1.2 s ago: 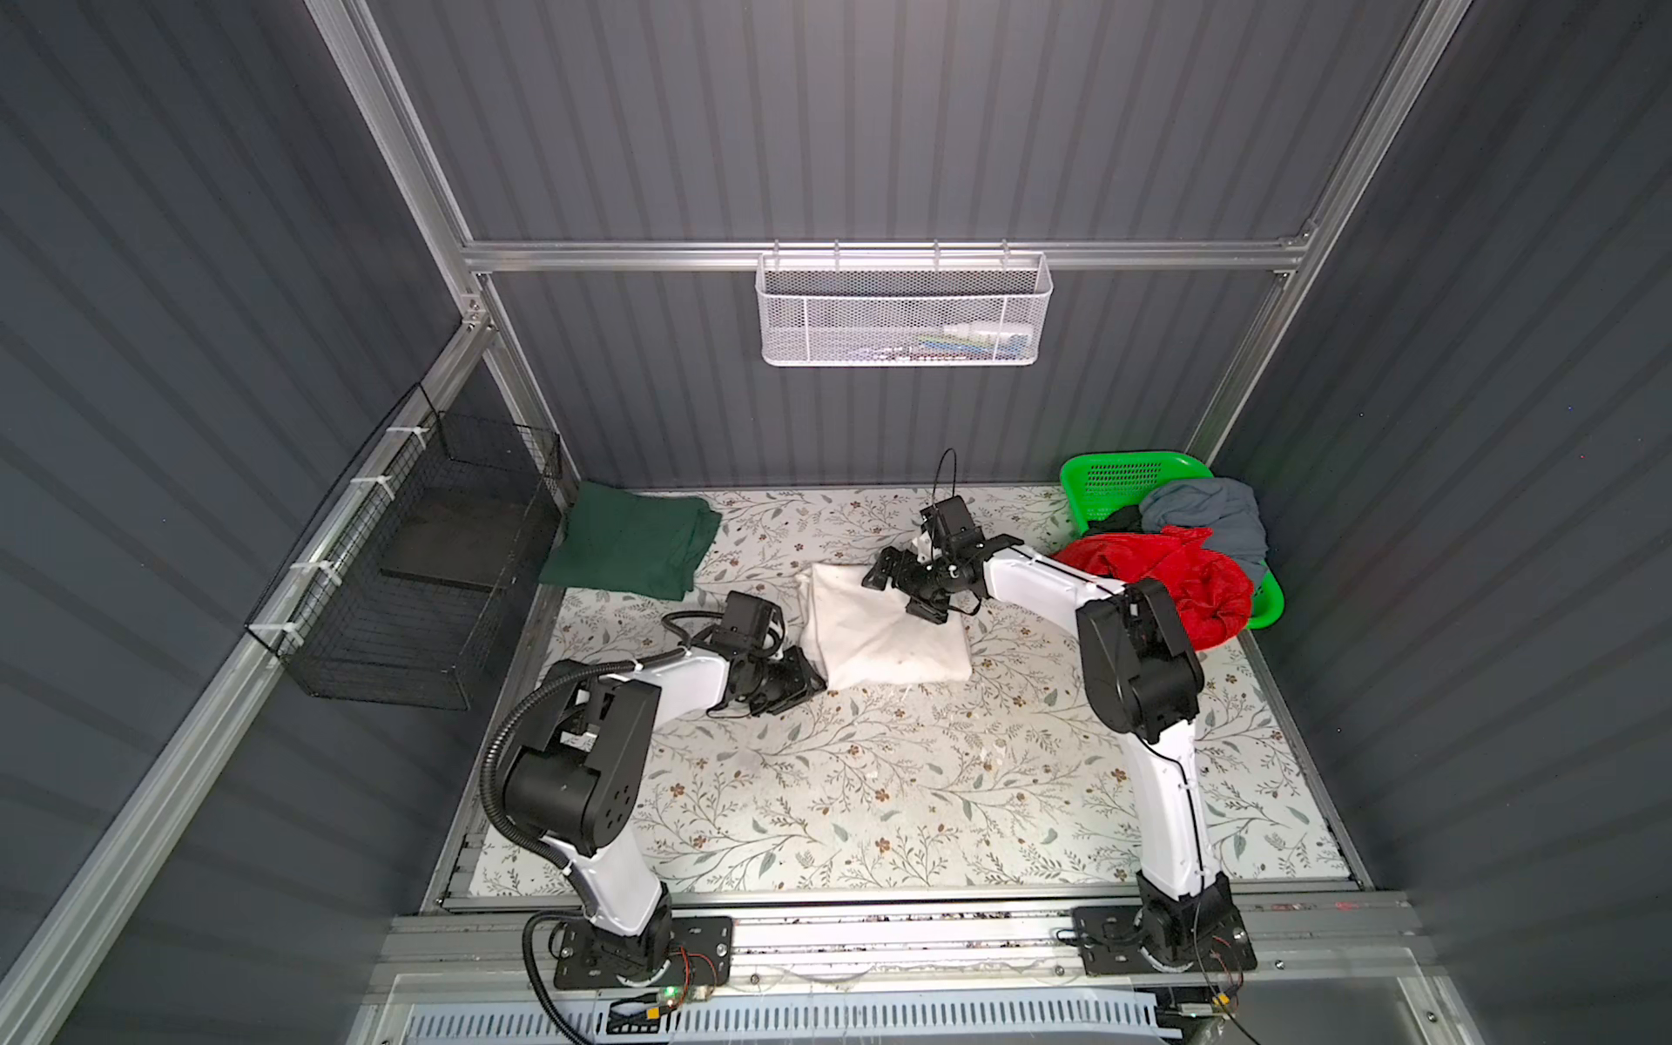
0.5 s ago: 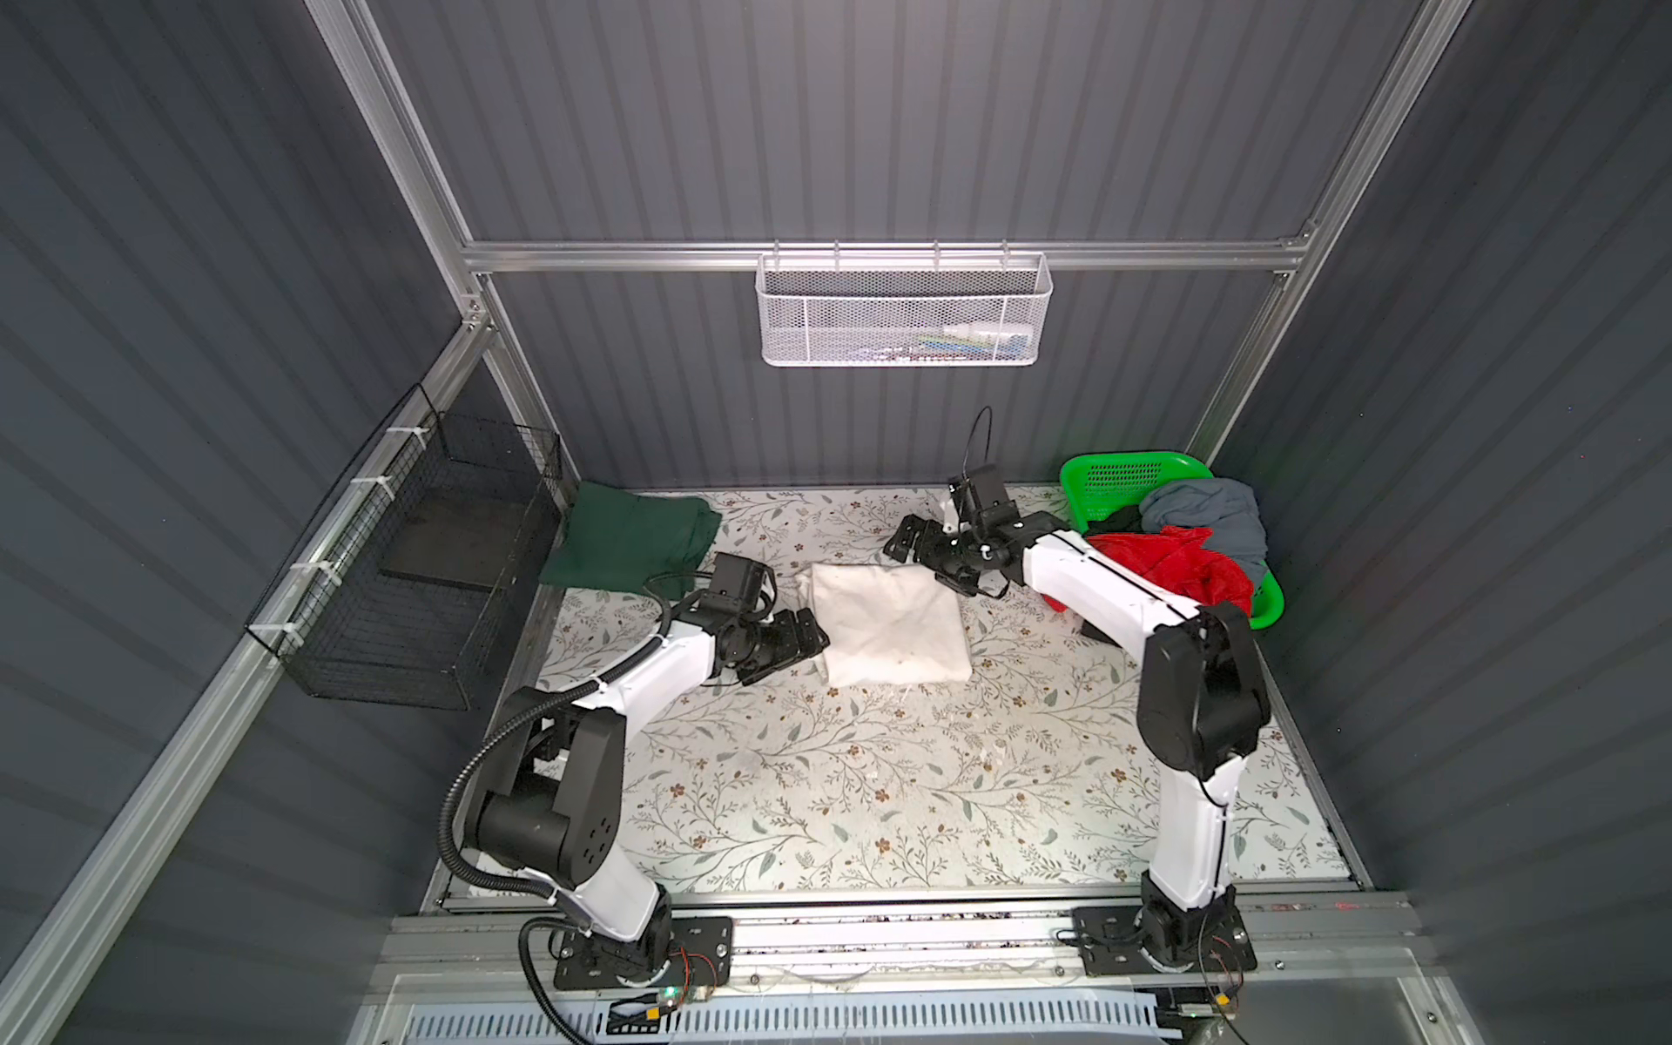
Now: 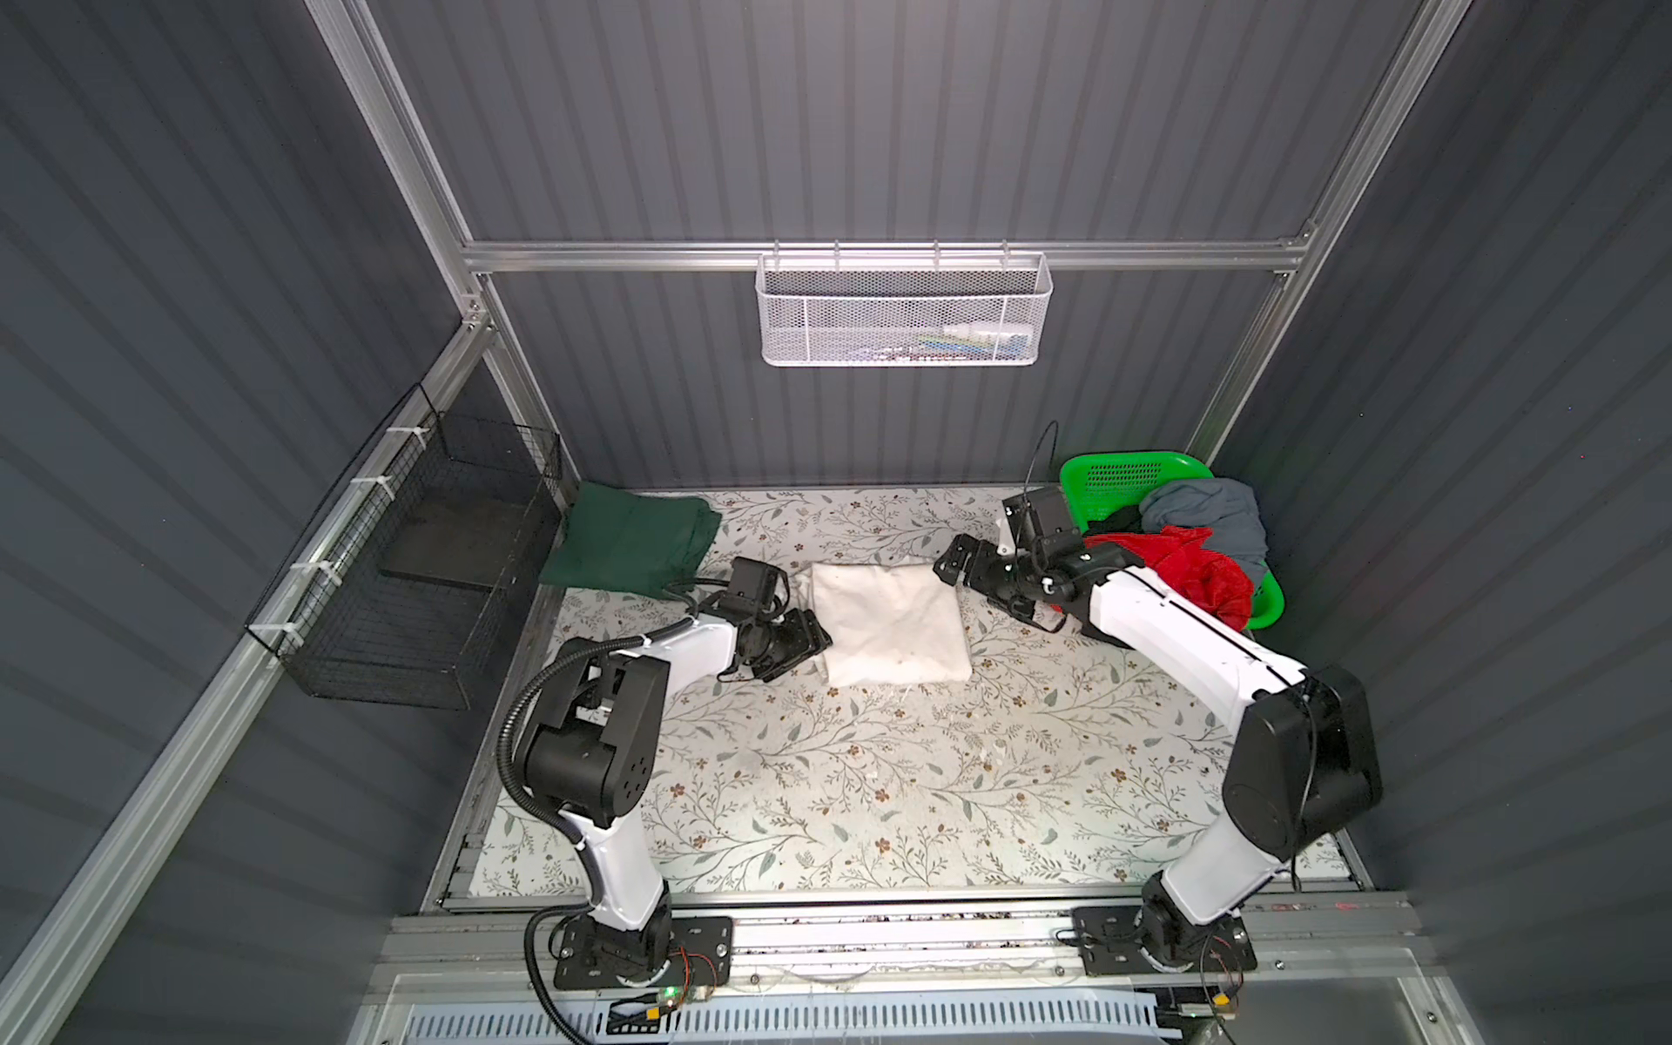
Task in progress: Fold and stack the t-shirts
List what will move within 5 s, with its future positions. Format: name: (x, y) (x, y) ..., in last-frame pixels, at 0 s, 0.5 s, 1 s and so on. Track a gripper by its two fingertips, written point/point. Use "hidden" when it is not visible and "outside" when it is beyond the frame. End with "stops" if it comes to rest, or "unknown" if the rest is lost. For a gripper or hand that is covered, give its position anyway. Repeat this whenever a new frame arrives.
folded white t-shirt: (888, 624) (888, 623) (884, 616) (864, 599) (830, 577) (792, 562) (725, 540) (674, 525) (661, 532) stops
robot's left gripper: (799, 661)/(832, 642) (817, 653)/(824, 649) (808, 625)/(810, 624) (793, 581)/(794, 581) (771, 541)/(772, 541) (740, 512)/(742, 512) (691, 474)/(693, 475) (642, 450)/(644, 450) (581, 457)/(605, 464) (580, 488)/(633, 500) (648, 525)/(713, 521)
robot's right gripper: (935, 566)/(985, 589) (954, 592)/(1003, 616) (975, 615)/(1026, 639) (981, 635)/(1031, 658) (987, 647)/(1036, 669) (994, 657)/(1042, 677) (1001, 665)/(1050, 685) (1006, 677)/(1056, 698) (1003, 681)/(1053, 702) (1002, 681)/(1052, 703) (1034, 643)/(1091, 663)

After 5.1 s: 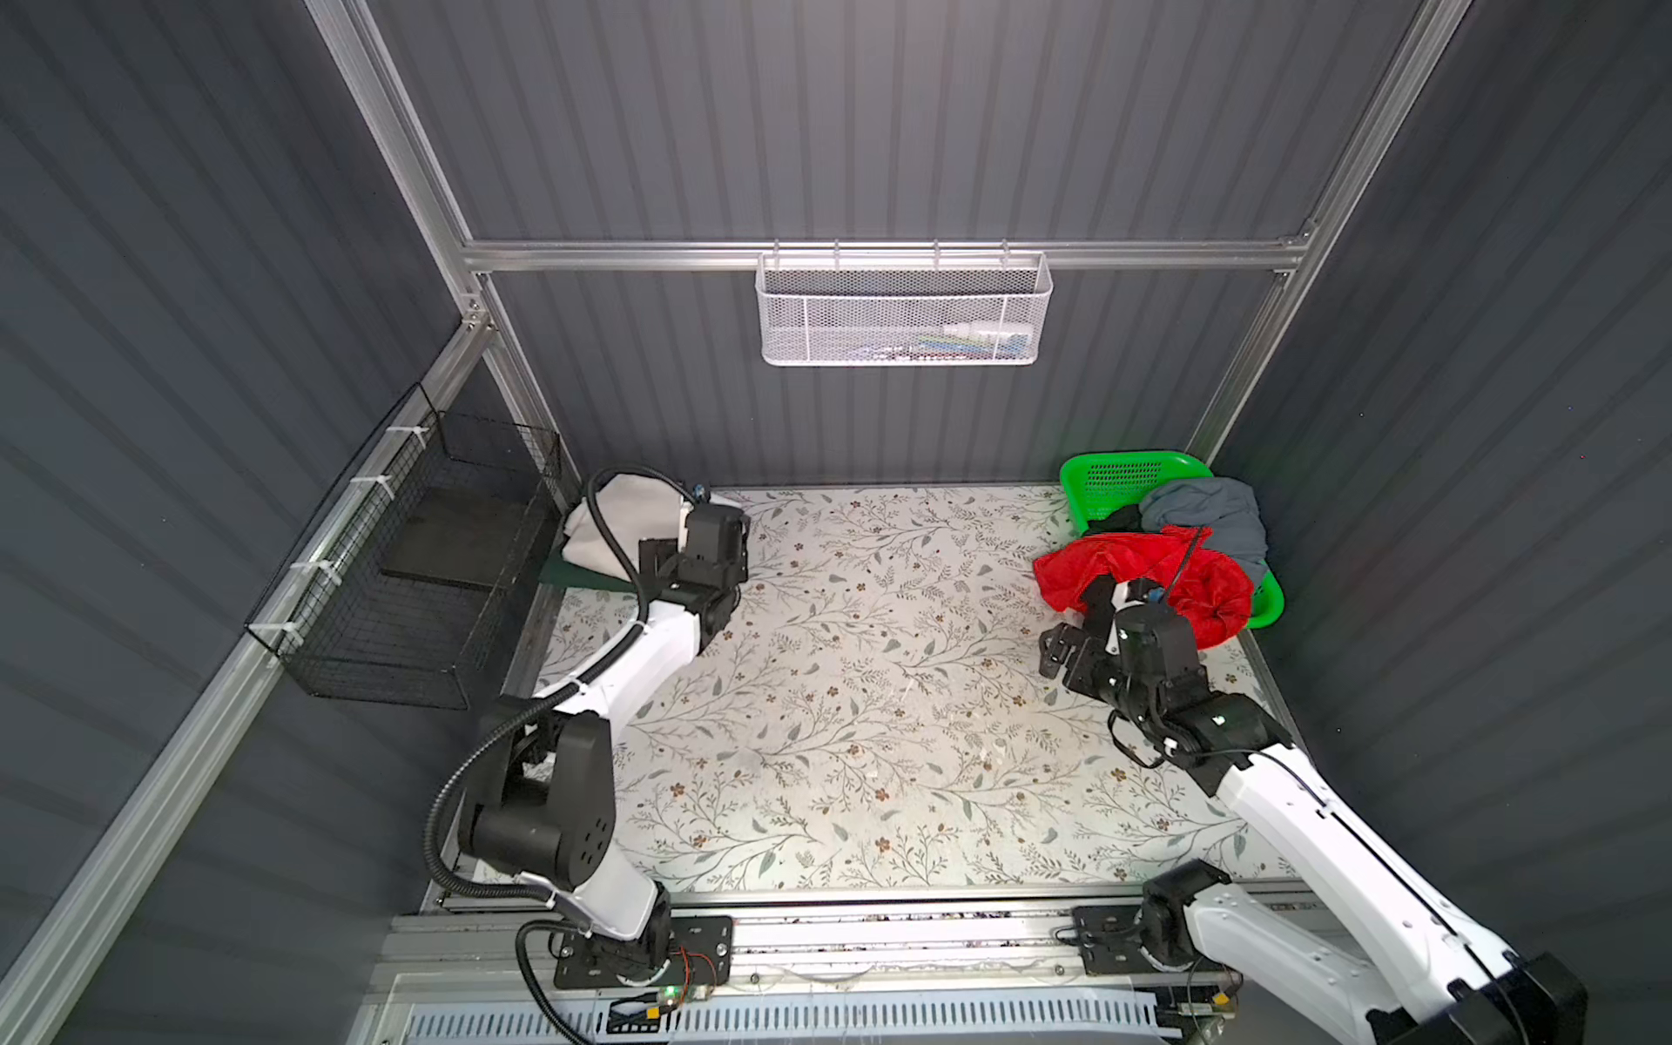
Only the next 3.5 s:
robot's left gripper: (652, 547)/(717, 543) (679, 599)/(743, 603) (637, 650)/(700, 644) (648, 642)/(708, 636) stops
robot's right gripper: (1043, 636)/(1103, 656) (1121, 617)/(1190, 645) (1144, 637)/(1211, 668) (1139, 616)/(1205, 643) (1115, 610)/(1179, 625) stops

